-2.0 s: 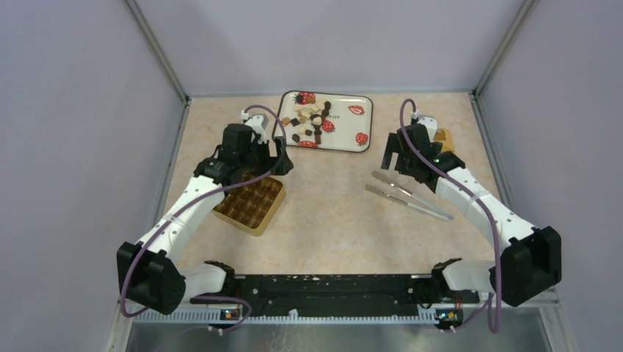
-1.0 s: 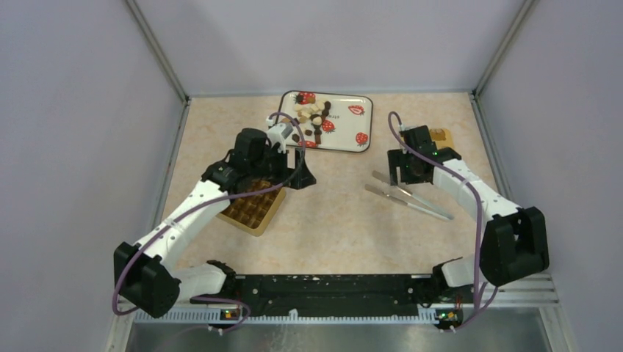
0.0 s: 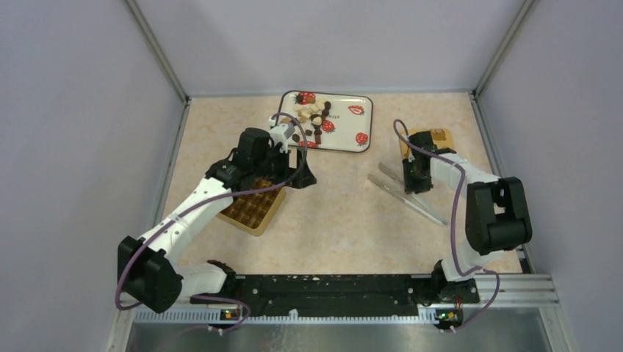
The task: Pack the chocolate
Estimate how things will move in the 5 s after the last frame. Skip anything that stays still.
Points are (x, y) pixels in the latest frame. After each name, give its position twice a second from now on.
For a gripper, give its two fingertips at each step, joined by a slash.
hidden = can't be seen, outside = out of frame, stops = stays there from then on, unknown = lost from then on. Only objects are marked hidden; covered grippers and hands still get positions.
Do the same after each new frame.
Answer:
metal tongs: (406, 193) (378, 193) (351, 193) (328, 194) (331, 194) (332, 194) (332, 194) (331, 194) (326, 168) (302, 144) (312, 137)
robot's left gripper: (294, 176)/(315, 180) (288, 174)/(311, 179) (283, 169)/(306, 175) (278, 172)/(302, 178) (305, 182)/(329, 193) (313, 197)/(334, 210) (322, 192)/(337, 201) (330, 196)/(334, 198) (323, 172)/(329, 175) (301, 151)/(308, 152) (305, 144)/(312, 146)
robot's right gripper: (408, 192)/(414, 192) (388, 194)/(388, 194) (358, 195)/(358, 195) (338, 184)/(347, 195) (391, 165)/(412, 179) (408, 169)/(433, 180) (407, 170)/(431, 180) (407, 170)/(431, 180) (406, 168)/(430, 177) (401, 167)/(425, 175) (400, 166)/(424, 174)

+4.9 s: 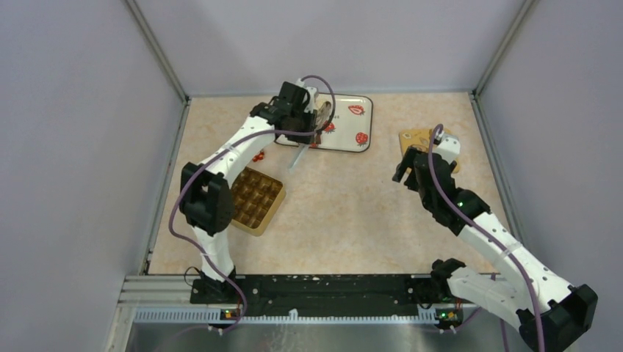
metal tongs: (312, 135) (310, 139) (308, 136) (307, 137) (310, 141) (311, 142) (304, 138) (284, 147) (255, 181) (244, 187) (243, 186)
robot's left gripper: (305, 140)/(312, 142) (304, 145)/(313, 146) (303, 148)/(314, 148) (303, 149)/(314, 149) (306, 154)/(316, 155) (308, 154)/(315, 155) (304, 142)/(312, 142) (277, 150)/(286, 150) (245, 190)/(254, 188) (236, 188)/(245, 186) (238, 188)/(246, 186)
robot's right gripper: (400, 166)/(424, 174) (401, 165)/(425, 173) (401, 168)/(425, 176) (400, 170)/(424, 178) (400, 171)/(423, 179) (401, 171)/(424, 179) (400, 172)/(423, 180) (398, 170)/(420, 178) (388, 170)/(410, 176) stops

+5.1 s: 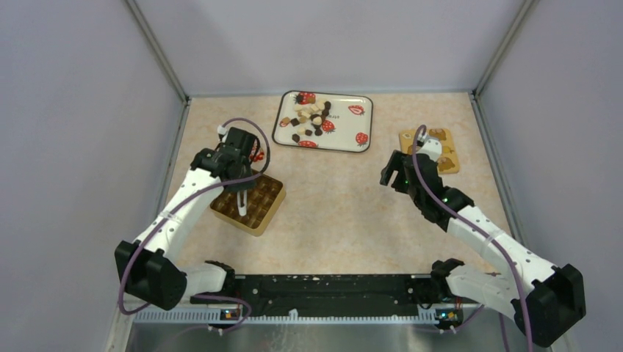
metal tongs: (243, 186) (244, 183) (255, 167) (280, 142) (285, 142) (288, 139) (281, 136) (258, 166) (241, 198) (244, 194) (250, 184)
robot's left gripper: (238, 188)/(246, 186) (237, 191)/(247, 189) (256, 168)/(261, 167) (280, 152)/(286, 151) (284, 149)/(294, 147) (288, 151)/(296, 149) (286, 150)/(292, 149) (250, 171)/(257, 170) (235, 206)/(243, 205) (239, 201)/(247, 200) (239, 202)/(246, 200)

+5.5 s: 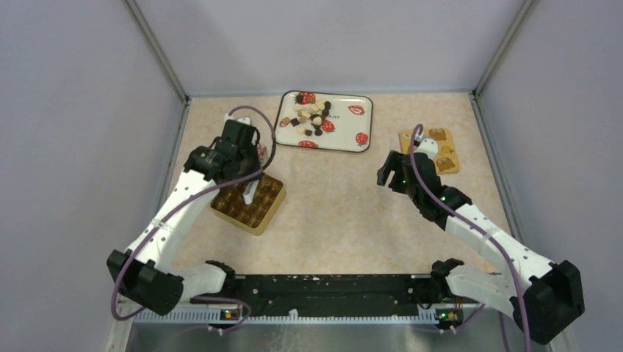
metal tongs: (256, 173) (285, 141) (291, 138) (291, 137) (293, 138) (293, 137) (285, 144) (259, 172) (241, 206) (241, 213) (245, 205)
robot's left gripper: (257, 176)/(261, 175) (287, 148)/(291, 147) (287, 150)/(297, 149) (290, 145)/(300, 144) (292, 146)/(300, 146) (291, 144)/(299, 143) (285, 148)/(293, 148) (254, 172)/(263, 172) (235, 208)/(245, 207) (233, 220)/(243, 219) (235, 217)/(247, 216)

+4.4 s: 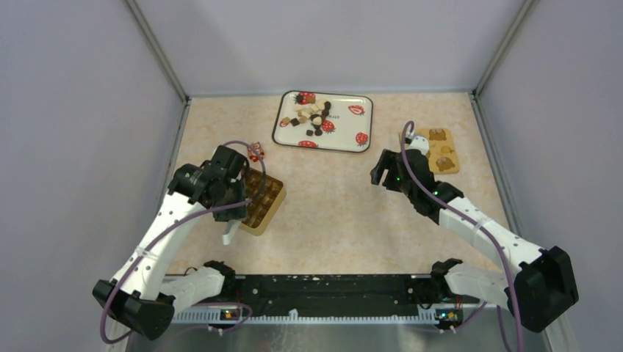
metal tongs: (240, 214) (242, 208) (259, 183) (277, 157) (294, 133) (295, 135) (296, 137) (296, 138) (268, 164) (248, 201) (241, 225)
robot's left gripper: (233, 220)/(243, 218) (235, 217)/(246, 216) (239, 203)/(245, 202) (272, 158)/(277, 157) (290, 141)/(297, 140) (292, 144)/(303, 144) (294, 147)/(304, 147) (294, 147)/(302, 147) (271, 157)/(280, 157) (241, 204)/(250, 204) (239, 229)/(248, 228)

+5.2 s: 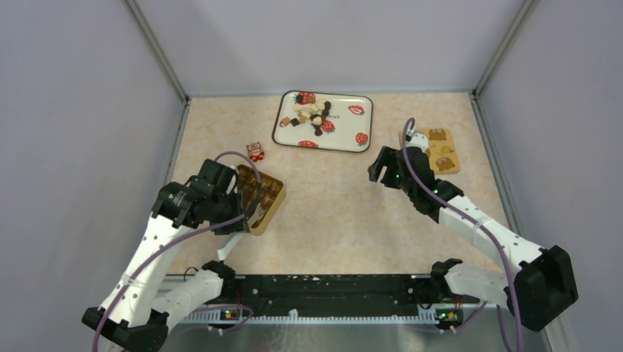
metal tongs: (240, 230) (239, 231) (238, 230) (239, 211) (263, 166) (288, 144) (302, 139) (307, 143) (313, 147) stops
robot's left gripper: (238, 232)/(247, 230) (233, 233)/(243, 231) (232, 236)/(245, 234) (238, 217)/(244, 216) (263, 167)/(269, 166) (293, 143)/(301, 142) (301, 148)/(311, 148) (309, 151)/(319, 153) stops

